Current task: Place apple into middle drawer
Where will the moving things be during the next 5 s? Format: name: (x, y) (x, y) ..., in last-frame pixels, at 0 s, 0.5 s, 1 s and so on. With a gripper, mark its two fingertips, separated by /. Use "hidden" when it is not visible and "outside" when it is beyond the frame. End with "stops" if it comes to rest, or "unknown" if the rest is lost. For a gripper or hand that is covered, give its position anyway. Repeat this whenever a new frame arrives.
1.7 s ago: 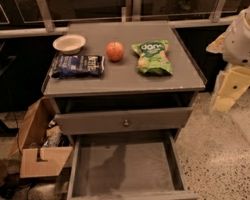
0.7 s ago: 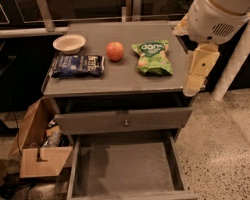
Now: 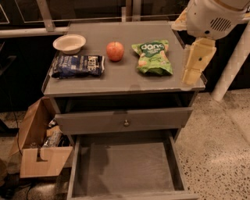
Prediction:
robot gripper: (186, 89)/(173, 28) (160, 67)/(148, 12) (144, 57)/(134, 7) (133, 52)/(126, 7) (122, 48)/(118, 7) (120, 49)/(118, 11) (119, 50)/(118, 15) (112, 54)/(112, 21) (110, 56)/(111, 24) (111, 59)/(112, 28) (112, 61)/(113, 31)

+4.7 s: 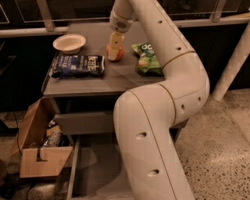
red apple: (115, 52) (115, 52) (115, 52) (115, 52) (115, 52) (115, 52) (115, 52) (115, 52) (115, 52) (116, 50) (119, 46)
robot gripper: (112, 60)/(112, 30) (112, 61)/(113, 32) (112, 63)/(113, 34) (112, 64)/(113, 35) (112, 64)/(113, 36) (111, 61)/(111, 41) (111, 60)/(111, 43) (111, 60)/(111, 43) (110, 59)/(111, 43) (111, 57)/(112, 41) (114, 53)/(115, 36)

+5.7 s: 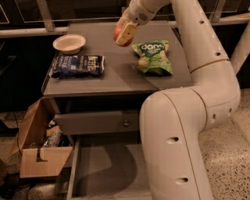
red apple: (123, 36) (131, 33) (136, 35) (141, 34) (151, 33) (153, 42) (152, 45) (156, 57) (159, 68) (159, 82) (155, 98)
robot gripper: (118, 44)/(118, 25) (125, 41)/(126, 22) (130, 44)/(130, 24) (136, 43)/(136, 23) (144, 43)/(146, 21) (145, 51)/(148, 28) (145, 55)/(147, 32) (147, 67)/(151, 43) (149, 77)/(153, 54) (149, 91)/(154, 67) (145, 107)/(152, 83)

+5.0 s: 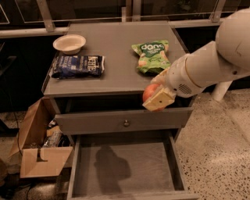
red apple: (155, 98) (150, 104) (148, 110) (145, 120) (143, 130) (141, 135) (138, 145) (139, 150) (138, 151) (137, 157) (137, 164)
robot gripper: (145, 107)/(152, 83) (139, 113)/(146, 90) (138, 118)/(145, 96) (135, 127)/(143, 106) (133, 137)/(141, 118) (131, 141)/(139, 122) (128, 150)/(137, 133) (128, 154)/(137, 138) (128, 155)/(136, 139) (127, 160)/(135, 146) (127, 166)/(134, 153)

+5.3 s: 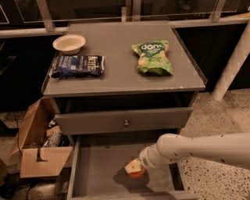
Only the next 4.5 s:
red apple: (136, 168) (136, 169) (136, 173) (136, 177) (136, 178) (136, 180) stops
robot gripper: (126, 170)/(134, 157) (126, 171)/(134, 158) (127, 173)/(134, 162) (127, 176)/(134, 165) (127, 178)/(134, 167) (127, 180)/(134, 169) (127, 181)/(134, 170) stops

